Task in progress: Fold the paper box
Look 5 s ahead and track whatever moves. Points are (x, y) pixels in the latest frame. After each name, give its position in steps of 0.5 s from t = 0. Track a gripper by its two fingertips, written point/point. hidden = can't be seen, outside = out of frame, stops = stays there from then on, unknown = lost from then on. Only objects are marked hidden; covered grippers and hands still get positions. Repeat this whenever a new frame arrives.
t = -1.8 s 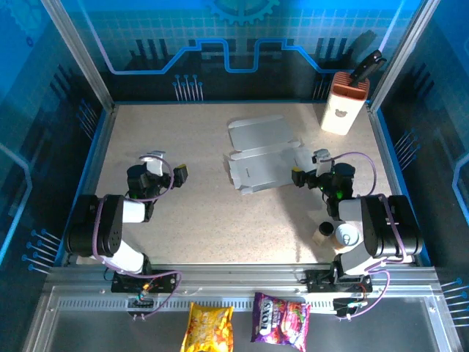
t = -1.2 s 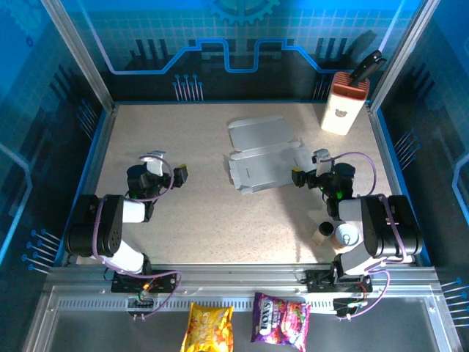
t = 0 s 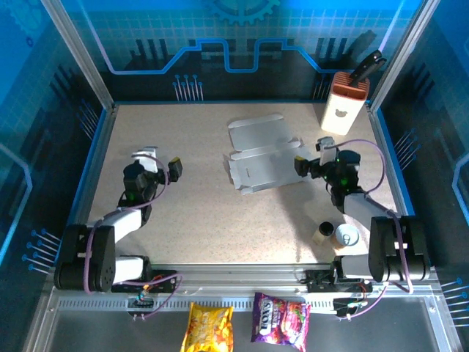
flat white paper box: (267, 154) (267, 154) (263, 158) (261, 164) (259, 176) (258, 185) (258, 185) (253, 184) (245, 186) (239, 196) (233, 205)
robot's left gripper: (152, 158)/(176, 158) (163, 159)/(184, 153) (180, 170)/(199, 165) (190, 165)/(208, 161) (210, 166)/(226, 164) (231, 160)/(247, 158) (237, 165)/(253, 163) (228, 173)/(245, 172) (220, 195)/(238, 194) (238, 215)/(257, 216) (244, 204)/(263, 203)
robot's right gripper: (298, 157)/(320, 150) (267, 145)/(285, 145) (235, 169)/(251, 169) (224, 190)/(240, 187) (237, 215)/(253, 209) (249, 210)/(267, 207) (258, 219)/(277, 217) (268, 208)/(287, 209) (267, 180)/(285, 182) (246, 164)/(262, 164) (232, 169)/(248, 169)

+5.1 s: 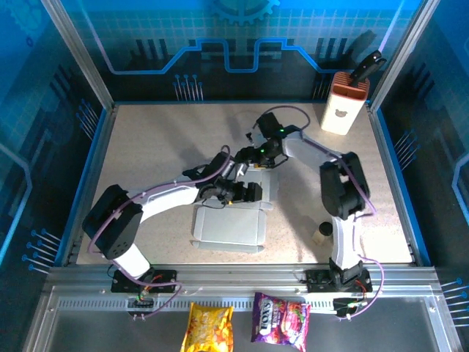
flat white paper box: (232, 206) (232, 206) (232, 201) (232, 196) (237, 190) stops
robot's left gripper: (241, 199)/(260, 197) (215, 194)/(235, 185) (212, 197)/(226, 190) (216, 186)/(230, 179) (218, 177)/(232, 170) (210, 178)/(225, 172) (200, 191)/(214, 184) (197, 193)/(209, 186) (198, 194)/(210, 188) (200, 193)/(210, 187) (201, 191)/(211, 185)
robot's right gripper: (237, 167)/(254, 167) (247, 184)/(263, 187) (240, 193)/(255, 195) (240, 179)/(254, 182) (244, 174)/(259, 177) (249, 175)/(264, 178) (236, 181)/(247, 183) (231, 184)/(241, 186) (230, 185)/(240, 187) (230, 188)/(240, 190) (231, 190)/(240, 192)

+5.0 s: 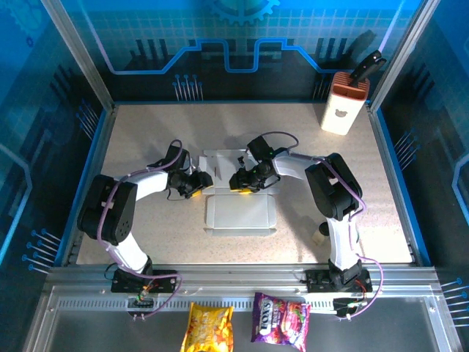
robot's left gripper: (201, 191)/(211, 185) (205, 189)/(211, 185) (212, 187)/(218, 183) (223, 187)/(228, 184) (224, 189)/(228, 186) (219, 169)/(227, 166) (211, 156)/(219, 152) (211, 158)/(218, 153) (205, 148)/(215, 144) (201, 156)/(212, 152) (203, 154)/(211, 150)
robot's right gripper: (231, 190)/(240, 192) (231, 190)/(240, 192) (232, 191)/(239, 192) (233, 191)/(239, 192) (233, 191)/(239, 192) (228, 172)/(235, 174) (229, 152)/(235, 155) stops

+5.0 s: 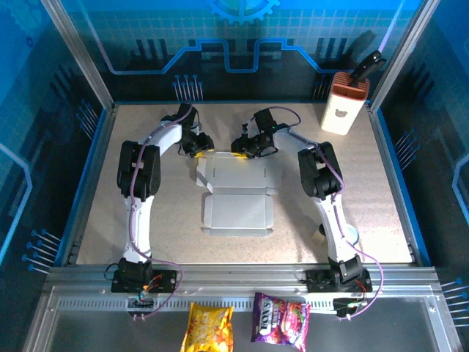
robot's left gripper: (203, 154)/(211, 150) (206, 149)/(214, 144) (213, 148)/(219, 142) (221, 153)/(227, 148) (222, 156)/(228, 152) (216, 156)/(224, 153) (196, 162)/(205, 157) (196, 176)/(205, 171) (203, 172)/(210, 168) (207, 173)/(212, 169) (208, 173)/(212, 171)
robot's right gripper: (231, 154)/(236, 157) (231, 154)/(236, 157) (231, 154)/(236, 157) (231, 155)/(236, 157) (232, 155)/(236, 157) (233, 156)/(237, 158) (239, 157)/(244, 159) (244, 178)/(249, 180) stops

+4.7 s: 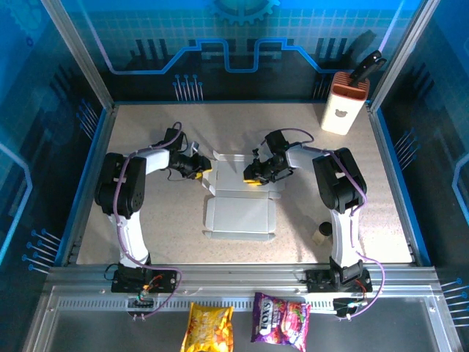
flat white paper box: (242, 196) (242, 196) (242, 196) (242, 196) (241, 195) (241, 193) (236, 175) (229, 166) (230, 187) (240, 199) (240, 199)
robot's left gripper: (207, 173)/(212, 170) (208, 173)/(212, 171) (212, 169)/(213, 169) (211, 170)/(216, 167) (213, 169)/(216, 168) (213, 168)/(213, 167) (212, 144)/(213, 144) (206, 149)/(207, 150) (204, 170)/(204, 171) (203, 178)/(203, 179) (203, 179)/(203, 180)
robot's right gripper: (244, 181)/(248, 183) (243, 181)/(248, 183) (242, 182)/(247, 184) (242, 182)/(247, 184) (242, 182)/(247, 184) (242, 180)/(247, 182) (247, 150)/(253, 150) (261, 137)/(269, 127) (249, 167)/(252, 143) (251, 181)/(251, 170) (252, 185)/(252, 181)

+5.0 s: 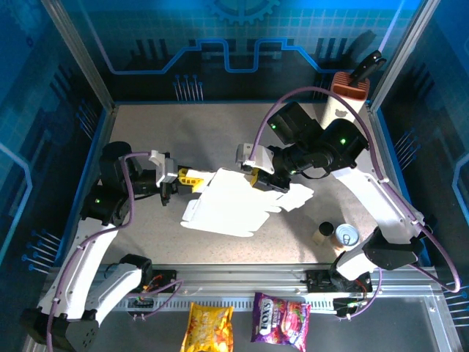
flat white paper box: (240, 199) (238, 180) (236, 161) (233, 172) (234, 180) (237, 188) (239, 195) (237, 196) (237, 198) (243, 202) (254, 203)
robot's left gripper: (203, 179)/(203, 180) (200, 158)/(205, 187) (185, 133)/(202, 153) (195, 139)/(209, 142) (212, 177)/(225, 176) (218, 196)/(226, 194) (222, 202)/(227, 201) (223, 202)/(228, 200) (220, 179)/(226, 178) (211, 164)/(220, 168) (214, 172)/(223, 177)
robot's right gripper: (252, 185)/(252, 181) (252, 184)/(252, 183) (257, 153)/(258, 153) (259, 158)/(259, 158) (266, 172)/(266, 172) (264, 174)/(265, 174) (254, 174)/(255, 173) (251, 174)/(251, 174) (250, 174)/(250, 174) (253, 177)/(254, 175) (261, 175)/(261, 174)

